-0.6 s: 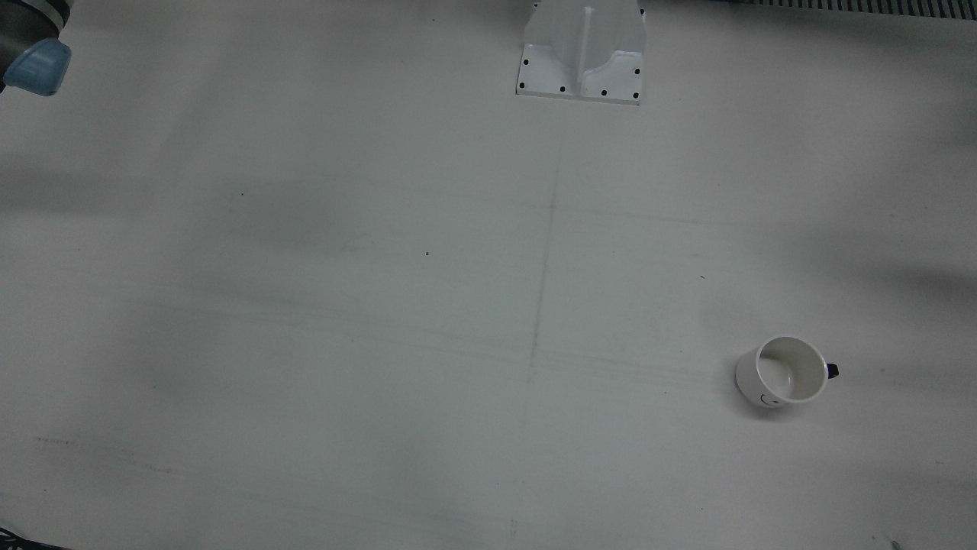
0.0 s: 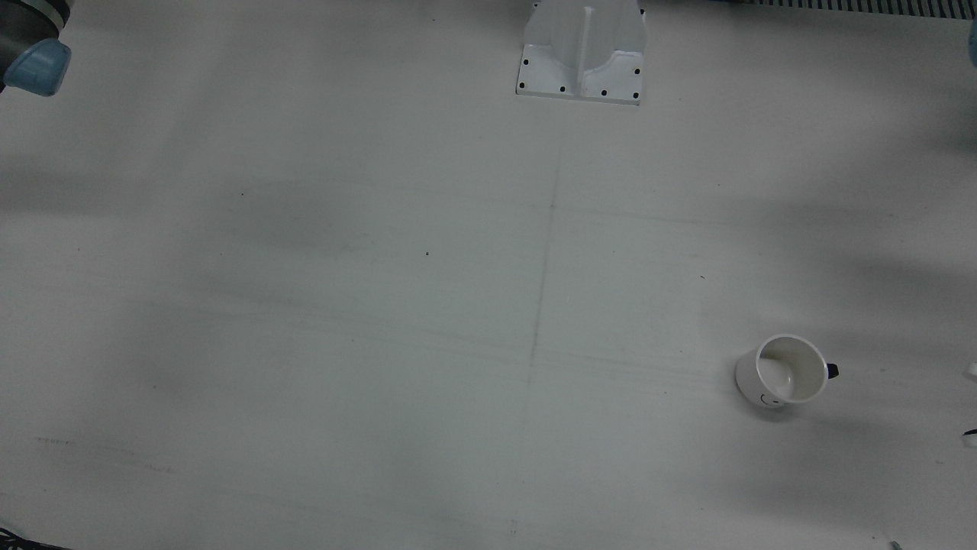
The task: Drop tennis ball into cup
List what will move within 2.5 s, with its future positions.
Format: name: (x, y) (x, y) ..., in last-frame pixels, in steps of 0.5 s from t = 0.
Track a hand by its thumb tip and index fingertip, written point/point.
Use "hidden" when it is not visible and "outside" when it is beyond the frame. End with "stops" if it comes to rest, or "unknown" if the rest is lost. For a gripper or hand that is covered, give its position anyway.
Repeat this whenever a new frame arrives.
yellow tennis ball: hidden hidden hidden (895, 326) (844, 349) (792, 371)
right five-fingered robot hand: (969, 371)/(965, 438) (919, 337)/(931, 448) (869, 303)/(897, 458) (827, 272)/(870, 467) (867, 277)/(916, 463) (908, 282)/(962, 460)

